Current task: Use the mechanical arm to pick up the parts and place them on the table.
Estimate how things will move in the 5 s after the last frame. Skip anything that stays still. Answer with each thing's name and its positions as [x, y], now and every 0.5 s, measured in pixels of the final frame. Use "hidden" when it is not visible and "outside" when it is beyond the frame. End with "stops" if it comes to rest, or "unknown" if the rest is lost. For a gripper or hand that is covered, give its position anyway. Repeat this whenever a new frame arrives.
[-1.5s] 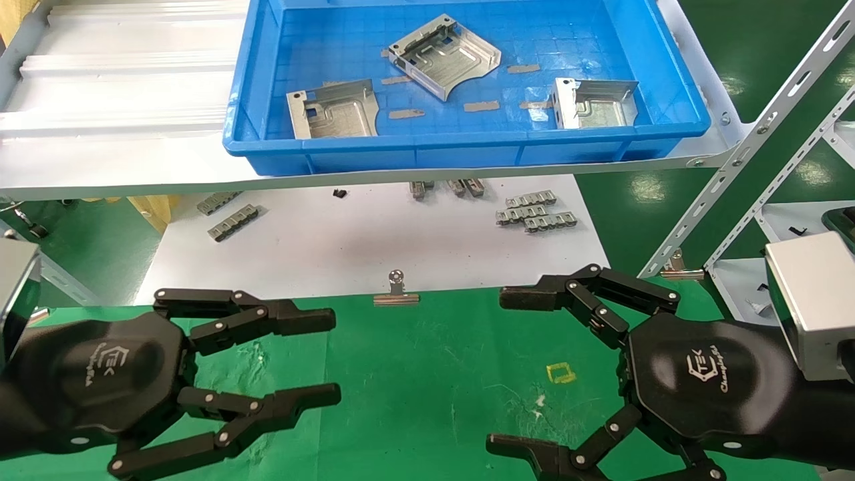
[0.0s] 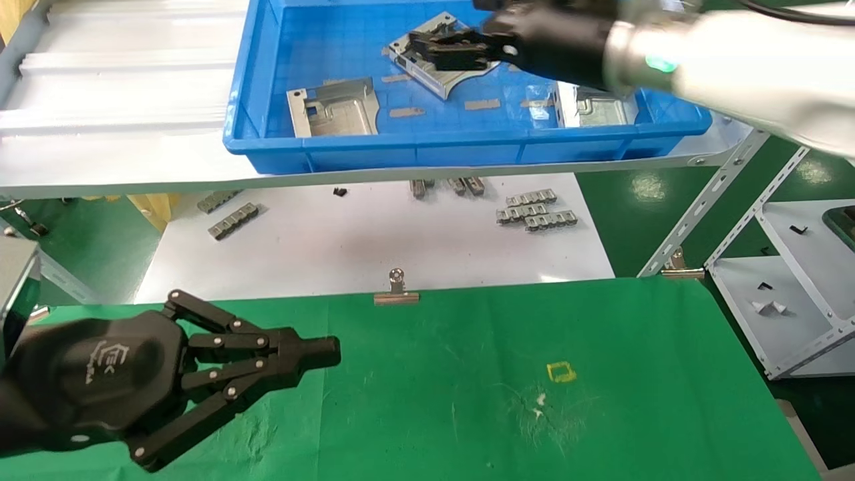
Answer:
silver sheet-metal bracket: [445, 56] [445, 56] [445, 53] [447, 34] [449, 16] [451, 29] [451, 88] [511, 356] [558, 405] [555, 360] [568, 359]
robot's left gripper: [284, 370] [284, 370] [280, 370] [269, 372] [262, 373] stops
robot's right gripper: [444, 34] [419, 57] [410, 60] [412, 65] [406, 72] outside [414, 92] [536, 405] [554, 429] [555, 404] [573, 395]

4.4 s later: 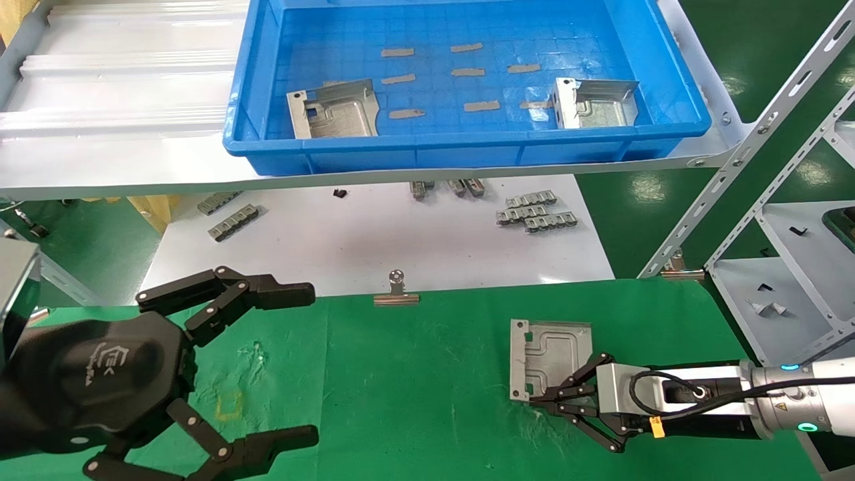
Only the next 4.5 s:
silver sheet-metal bracket: [552, 361] [570, 358] [557, 362] stops
robot's right gripper: [552, 402] [577, 395] [569, 399] [569, 383] [537, 316] [525, 320] [523, 322] [514, 323] [516, 329] [525, 350]

